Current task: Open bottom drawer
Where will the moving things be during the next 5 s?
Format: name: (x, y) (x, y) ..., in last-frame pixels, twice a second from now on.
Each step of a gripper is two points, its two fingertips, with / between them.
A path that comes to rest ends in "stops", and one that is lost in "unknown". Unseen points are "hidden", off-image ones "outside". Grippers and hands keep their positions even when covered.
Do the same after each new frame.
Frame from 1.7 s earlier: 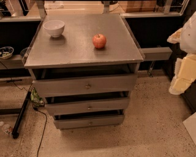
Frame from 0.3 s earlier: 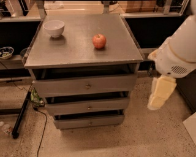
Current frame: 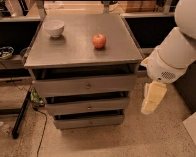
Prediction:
robot gripper with yellow fingers: (146, 113)/(141, 64) (141, 116)/(138, 69) (134, 123)/(133, 78) (126, 132)/(127, 90) (123, 136)/(125, 95) (121, 142)/(124, 103) (120, 146)/(123, 111) (119, 147)/(123, 116) (119, 143)/(124, 115) (118, 142)/(123, 114) (118, 141)/(123, 114)

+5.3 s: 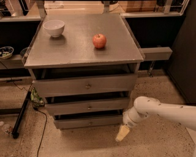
robot gripper with yellow fingers: (118, 140)/(123, 113) (116, 140)/(121, 114) (114, 139)/(119, 114) (112, 138)/(117, 115) (111, 137)/(116, 115) (109, 136)/(115, 115) (107, 135)/(112, 114) (107, 134)/(112, 114) (105, 133)/(111, 113) (103, 132)/(110, 113) (101, 132)/(109, 112)

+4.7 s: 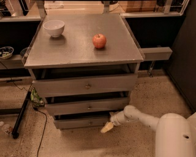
robot gripper with yellow fingers: (102, 132)/(110, 113) (100, 132)/(109, 112) (98, 132)/(107, 111) (97, 130)/(106, 111) (96, 129)/(105, 111) (96, 129)/(104, 111) (96, 130)/(104, 111) (96, 130)/(104, 112) (97, 126)/(102, 113) (98, 123)/(101, 115) (98, 122)/(100, 115)

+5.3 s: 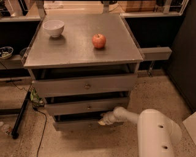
robot gripper with yellow fingers: (98, 122)/(100, 115) (99, 123)/(100, 117) (100, 123)/(101, 119) (100, 124)/(100, 120) (100, 124)/(100, 121) (100, 124)/(100, 122) (101, 124)/(100, 122) (100, 125)/(100, 122) (99, 126)/(100, 122) (98, 132)/(104, 117) (98, 134)/(107, 115)

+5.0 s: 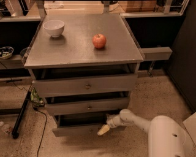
robot gripper with yellow fingers: (98, 134)/(107, 115) (98, 135)/(107, 116) (98, 136)/(107, 117) (99, 133)/(104, 120) (100, 131)/(102, 123) stops

